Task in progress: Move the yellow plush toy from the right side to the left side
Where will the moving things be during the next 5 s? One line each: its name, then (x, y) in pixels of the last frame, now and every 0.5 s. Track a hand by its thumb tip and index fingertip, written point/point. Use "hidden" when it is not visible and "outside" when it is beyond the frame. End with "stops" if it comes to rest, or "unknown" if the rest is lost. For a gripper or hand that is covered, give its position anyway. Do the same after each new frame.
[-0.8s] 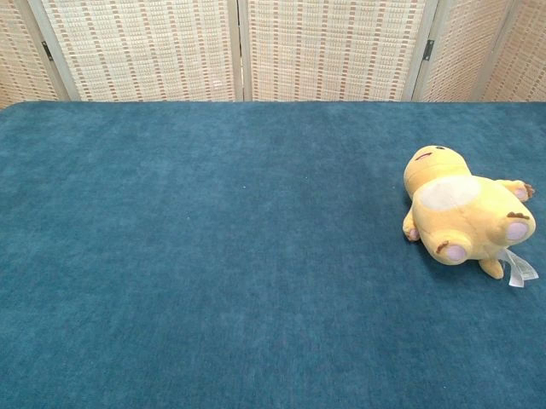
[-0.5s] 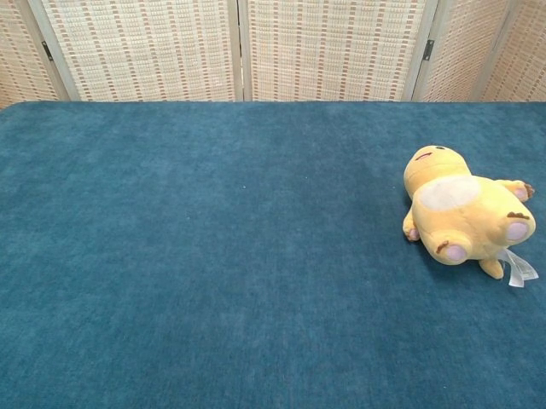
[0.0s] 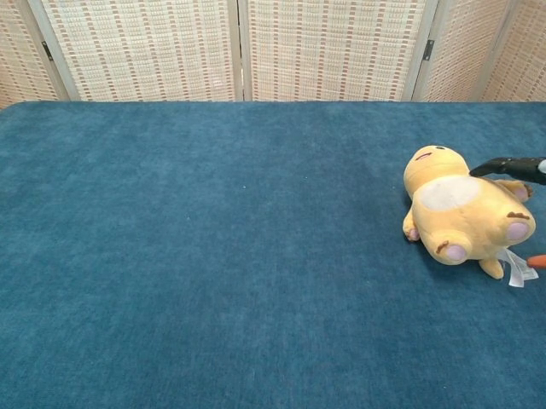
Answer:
yellow plush toy: (465, 207) (422, 178) (272, 202) (212, 224) (218, 227) (219, 227) (219, 227) (228, 226) (156, 180) (51, 222) (28, 244)
right robot hand: (527, 262)/(470, 174) (457, 209)/(420, 142) (306, 225)/(264, 162) (238, 260)/(182, 180) (347, 256)/(289, 138) outside outside outside outside outside outside
left robot hand: outside outside outside outside outside (37, 251)/(88, 138) (130, 266)/(185, 165) (220, 273)/(268, 204) (166, 205)/(193, 150) (54, 243)/(86, 197) (6, 269)/(59, 184)

